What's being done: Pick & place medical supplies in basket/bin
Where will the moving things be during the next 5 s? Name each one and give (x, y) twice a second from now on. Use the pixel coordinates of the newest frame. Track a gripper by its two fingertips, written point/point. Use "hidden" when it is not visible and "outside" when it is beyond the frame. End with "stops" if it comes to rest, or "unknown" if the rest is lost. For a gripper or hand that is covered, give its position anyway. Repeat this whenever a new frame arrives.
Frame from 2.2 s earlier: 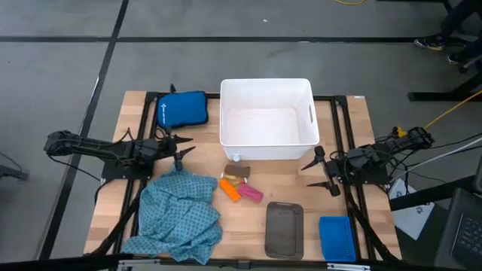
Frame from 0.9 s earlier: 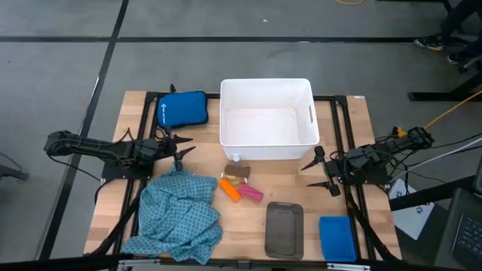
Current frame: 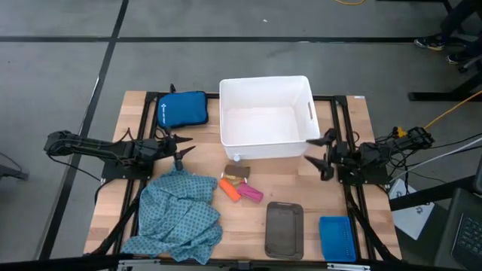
orange bottle: (230, 190) (230, 190) (230, 190) (230, 190) (230, 190) (230, 190) (230, 190) (232, 193) (241, 196) (255, 199) (273, 205)
robot's left gripper: (194, 139)/(196, 146) (196, 142)/(197, 149) (196, 144)/(198, 151) (198, 146)/(198, 153) (201, 154)/(200, 162) (228, 173)/(224, 183) (230, 179)/(225, 188) (231, 182)/(226, 189) (237, 186)/(235, 189) (255, 186)/(253, 190) (274, 192)/(272, 195)
robot's right gripper: (304, 154)/(307, 139) (305, 155)/(306, 141) (309, 162)/(307, 147) (309, 163)/(307, 147) (309, 161)/(307, 146) (308, 162)/(306, 147) stops

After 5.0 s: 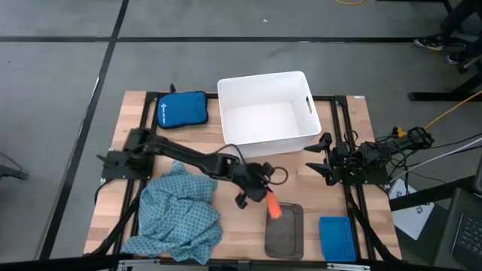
orange bottle: (272, 205) (286, 215) (287, 224) (289, 229) (292, 223) (295, 218) stops
robot's left gripper: (274, 192)/(271, 195) (287, 203)/(284, 206) (289, 209)/(283, 213) (292, 216)/(285, 220) (294, 217)/(285, 221) (292, 200)/(283, 208) (257, 170)/(252, 181) (253, 173)/(250, 183) (248, 169)/(243, 179) stops

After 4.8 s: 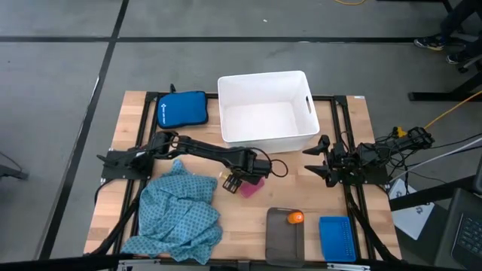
brown bandage roll: hidden hidden hidden hidden (281, 203) (283, 208) (286, 213) (287, 216) (285, 215) stops
robot's left gripper: (246, 170)/(240, 179) (246, 170)/(240, 179) (244, 172)/(242, 175) (252, 174)/(250, 177) (280, 199)/(278, 202) (293, 219)/(290, 222) (294, 218)/(292, 220) (290, 216)/(288, 219) (289, 211)/(286, 214) (286, 216)/(284, 218) (286, 215)/(282, 221)

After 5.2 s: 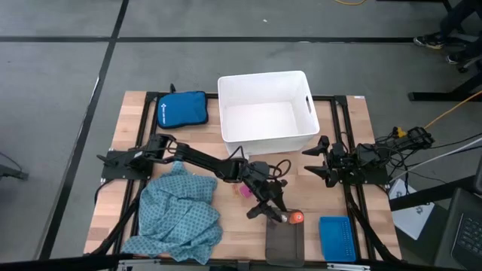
brown bandage roll: (282, 218) (276, 235) stops
pink bottle: (252, 187) (252, 187) (252, 187) hidden (252, 187) (252, 187) (255, 186) (259, 186) (262, 182) stops
robot's left gripper: (287, 215)/(281, 222) (288, 213)/(281, 221) (281, 211)/(273, 220) (258, 182)/(258, 193) (255, 181)/(256, 190) (256, 184)/(257, 194) (257, 191)/(257, 199) (263, 192)/(262, 194) (266, 192)/(266, 192) (266, 182)/(265, 189) (265, 181)/(266, 193)

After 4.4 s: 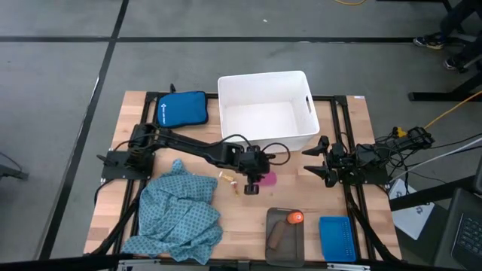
pink bottle: (264, 179) (265, 182) (265, 184) (271, 189) (279, 196) (282, 207) (281, 221) (283, 226) (285, 228) stops
robot's left gripper: (266, 183)/(266, 188) (266, 181)/(266, 193) (264, 187)/(264, 198) (271, 193)/(271, 198) (279, 197)/(277, 203) (277, 215)/(273, 219) (280, 223)/(275, 226) (285, 234)/(279, 236) (290, 230)/(282, 234) (291, 229)/(281, 236) (296, 197)/(289, 207)

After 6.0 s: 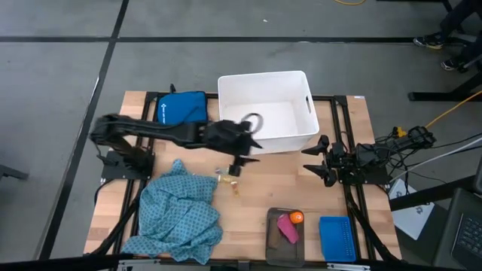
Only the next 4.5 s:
small clear vial with pale blue cap: (222, 171) (222, 171) (222, 171) (222, 171) (222, 171) (222, 171) (226, 169) (237, 165) (256, 159) (270, 151)
robot's left gripper: (264, 153)/(261, 164) (228, 150)/(229, 160) (215, 161)/(216, 172) (219, 167)/(219, 177) (221, 167)/(221, 177) (221, 169)/(221, 176) (222, 170)/(222, 173) (230, 166)/(229, 171) (251, 155)/(251, 159) (274, 149)/(274, 154)

